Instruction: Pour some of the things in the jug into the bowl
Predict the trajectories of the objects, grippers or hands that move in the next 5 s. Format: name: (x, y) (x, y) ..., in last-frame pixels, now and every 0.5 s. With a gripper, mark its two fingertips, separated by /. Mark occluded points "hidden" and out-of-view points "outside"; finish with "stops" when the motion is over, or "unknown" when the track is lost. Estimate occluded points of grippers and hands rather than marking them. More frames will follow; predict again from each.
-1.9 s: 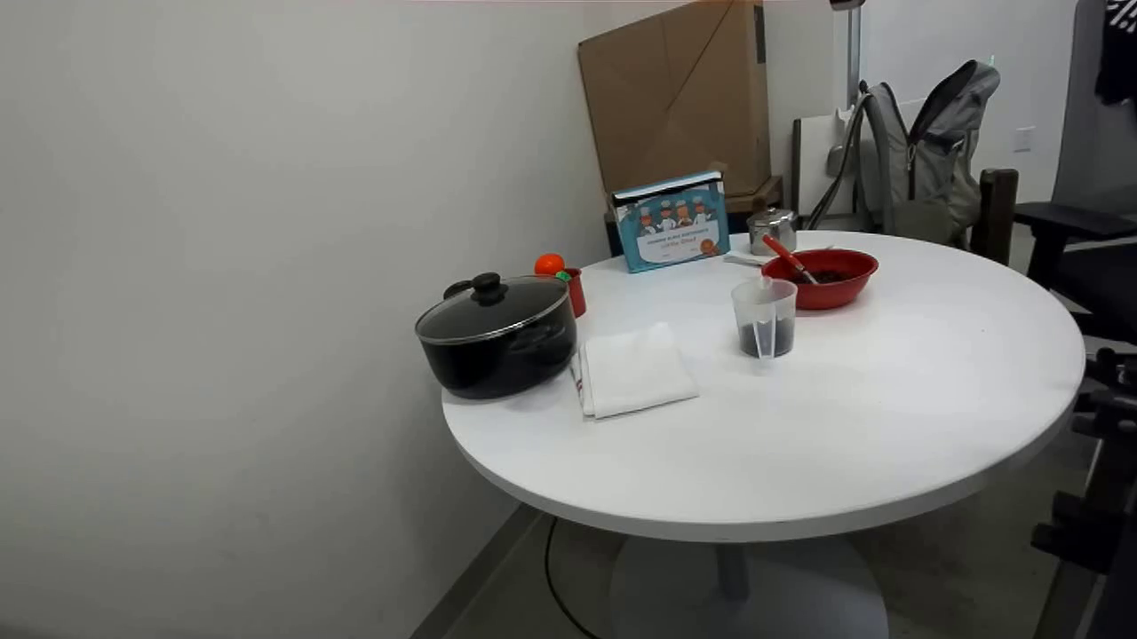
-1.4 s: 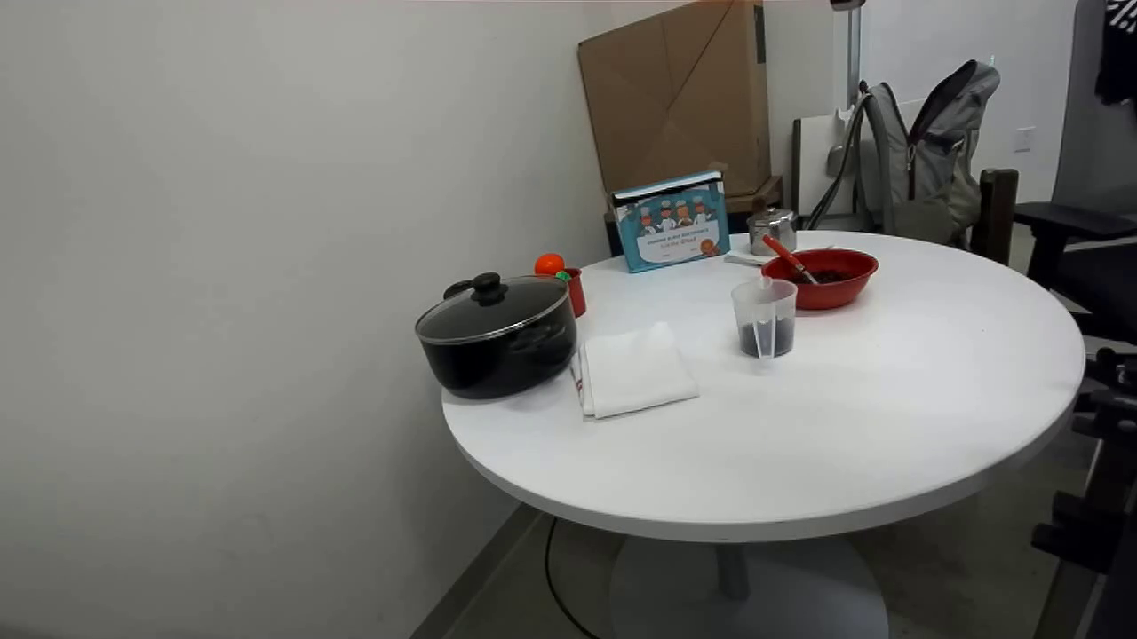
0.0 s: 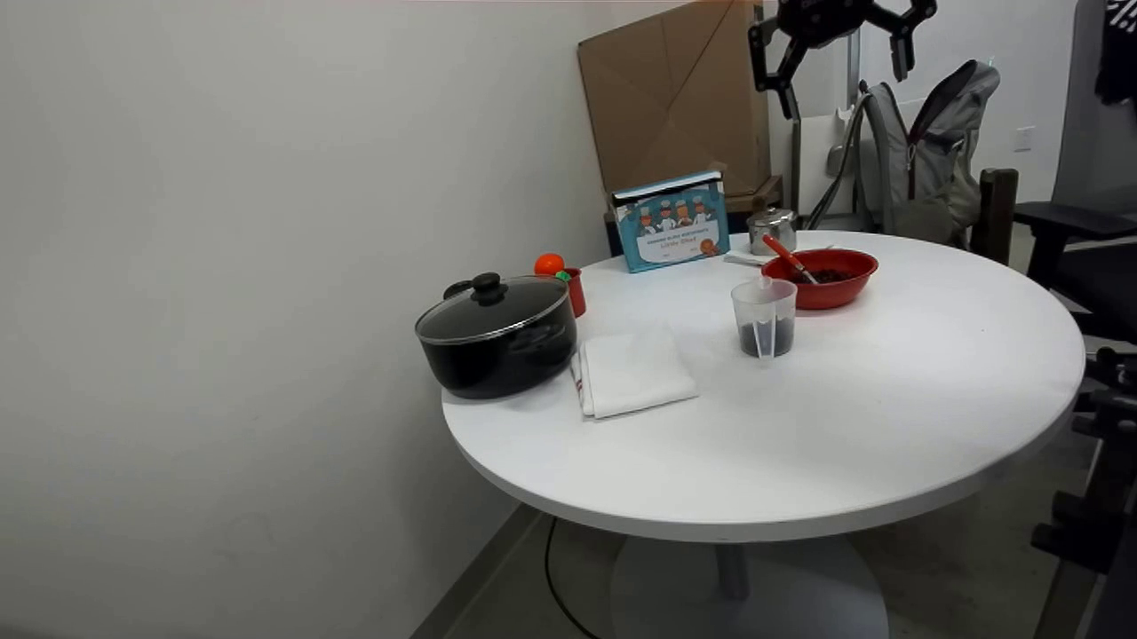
clear plastic measuring jug: (764, 319) (764, 319) (764, 319) (764, 319) (764, 319) (758, 319) (751, 310) (751, 288) (760, 262) (798, 243) (818, 223)
gripper: (895, 80)/(799, 118) (840, 167)/(755, 195) (811, 227)/(733, 247) (794, 281)/(721, 300) (791, 313)/(725, 332) (769, 335)/(743, 341) (759, 331)/(740, 336) (763, 300)/(744, 303) (770, 270)/(750, 271) (821, 234)/(801, 234) (835, 204)/(815, 200)

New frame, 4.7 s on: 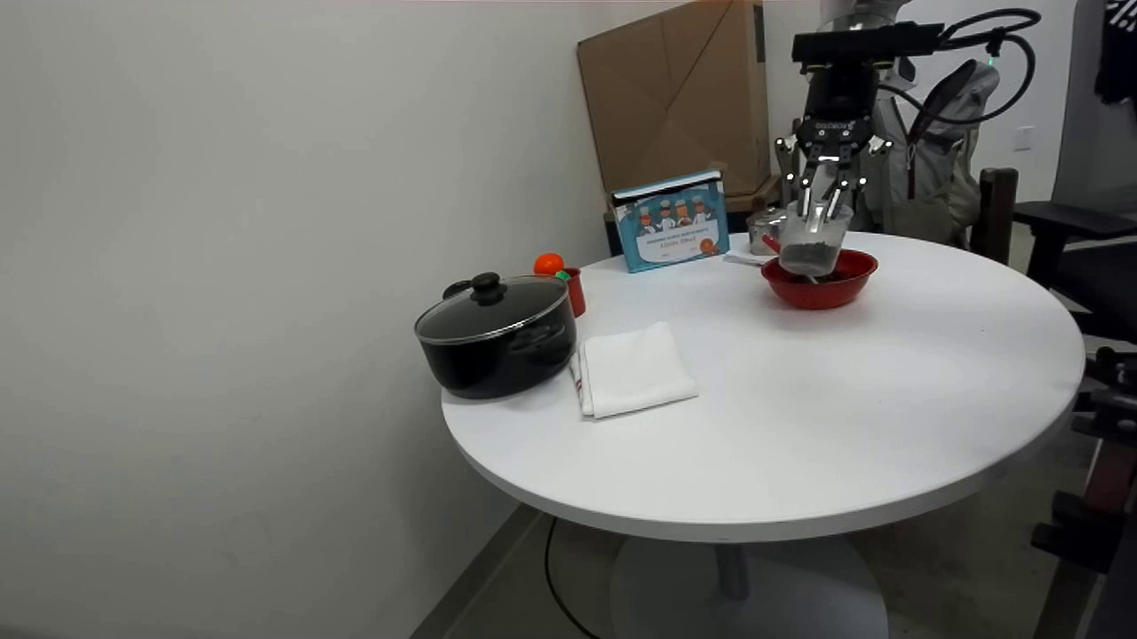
clear plastic measuring jug: (814, 238) (820, 216) (814, 215) (815, 222) (818, 228) (809, 221) (801, 213) (790, 211) stops
gripper: (831, 225)/(810, 224) (838, 195)/(819, 190) (834, 194)/(817, 187) (822, 207)/(806, 198) (836, 205)/(823, 196) (836, 201)/(825, 191) (819, 185)/(809, 175) (808, 186)/(799, 176) (802, 190)/(793, 179) (804, 193)/(795, 181) (810, 189)/(802, 177)

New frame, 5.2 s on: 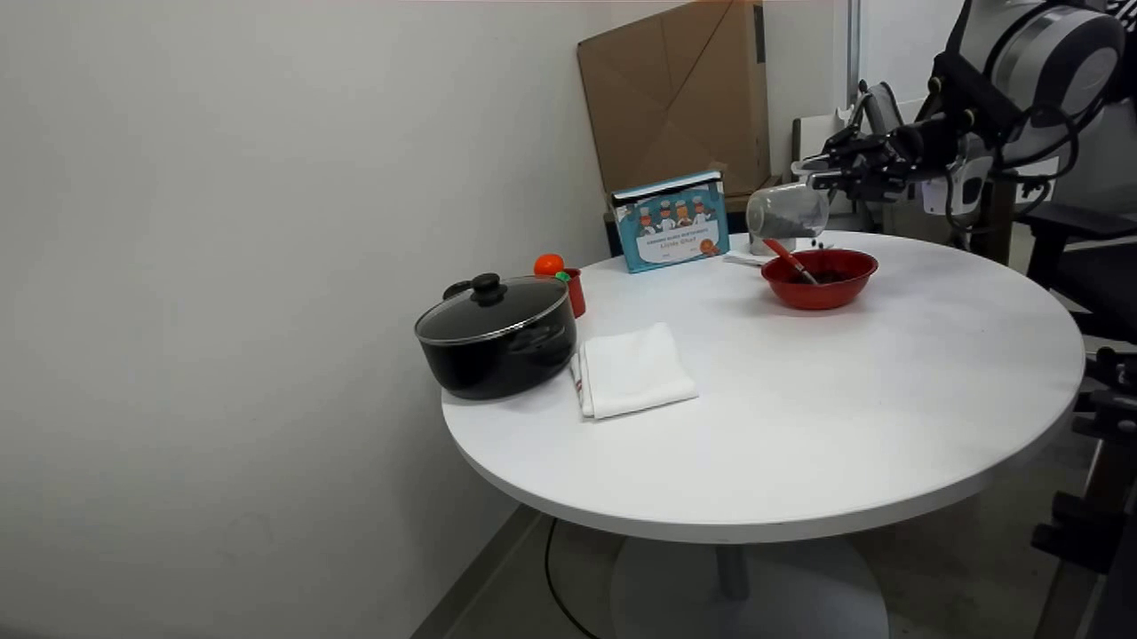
clear plastic measuring jug: (789, 211) (791, 207) (794, 205) (793, 200) (793, 196) (794, 197) (793, 207) (793, 218) (786, 244) (793, 255) (811, 236)
gripper: (811, 187)/(803, 175) (815, 185)/(807, 172) (817, 181)/(810, 169) (816, 176)/(809, 164) (816, 173)/(810, 160) (819, 172)/(814, 159) (824, 184)/(817, 171) (813, 197)/(804, 185) (805, 224)/(790, 214) (805, 247)/(786, 241) (825, 228)/(804, 228)

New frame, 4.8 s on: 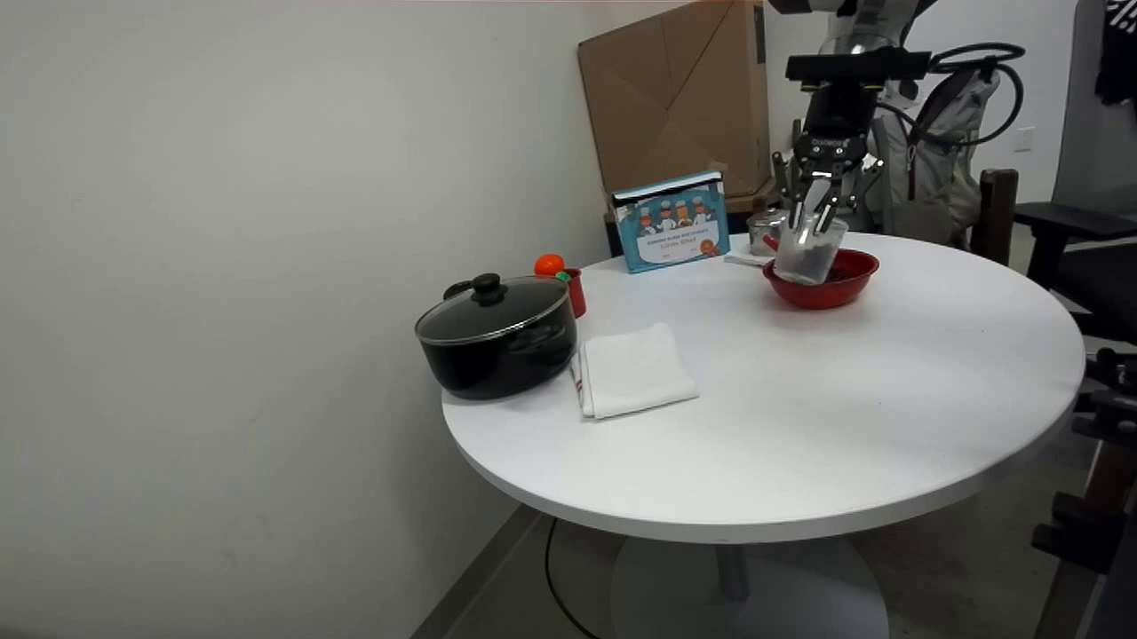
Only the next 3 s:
clear plastic measuring jug: (808, 249) (812, 220) (789, 228) (779, 249) (771, 288) (763, 328) (761, 332)
gripper: (819, 238)/(800, 236) (826, 221)/(805, 224) (805, 231)/(784, 241) (797, 256)/(778, 267) (790, 300)/(772, 309) (784, 341)/(767, 351) (781, 319)/(736, 347)

